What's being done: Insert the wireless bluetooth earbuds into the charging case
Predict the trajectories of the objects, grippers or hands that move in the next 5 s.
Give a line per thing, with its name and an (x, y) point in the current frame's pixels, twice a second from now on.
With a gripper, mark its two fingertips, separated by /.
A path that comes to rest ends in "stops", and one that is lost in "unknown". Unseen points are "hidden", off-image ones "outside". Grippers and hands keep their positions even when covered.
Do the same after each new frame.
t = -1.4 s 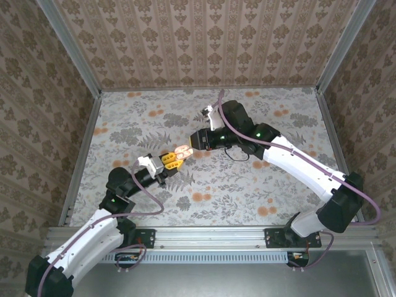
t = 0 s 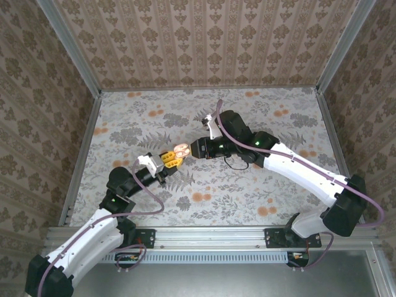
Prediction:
pink earbud charging case: (182, 151) (182, 151) (182, 151) (182, 151) (185, 150) (191, 155) (176, 142) (180, 152) (183, 160) stops
robot's left gripper: (179, 155)/(180, 158) (178, 155)/(180, 157) (180, 156)/(181, 158) (180, 156)/(181, 158) (182, 155)/(183, 157) (187, 156)/(188, 158) (173, 144)/(174, 145) (181, 155)/(183, 155) (173, 154)/(185, 155) (137, 132)/(158, 137) (116, 148)/(138, 148)
robot's right gripper: (190, 151)/(197, 150) (196, 152)/(202, 150) (187, 150)/(192, 148) (188, 150)/(192, 148) (198, 135)/(203, 134) (187, 146)/(191, 146) (234, 137)/(250, 139) (262, 137)/(284, 144) (271, 140)/(294, 144) (272, 133)/(294, 137) (268, 137)/(289, 139)

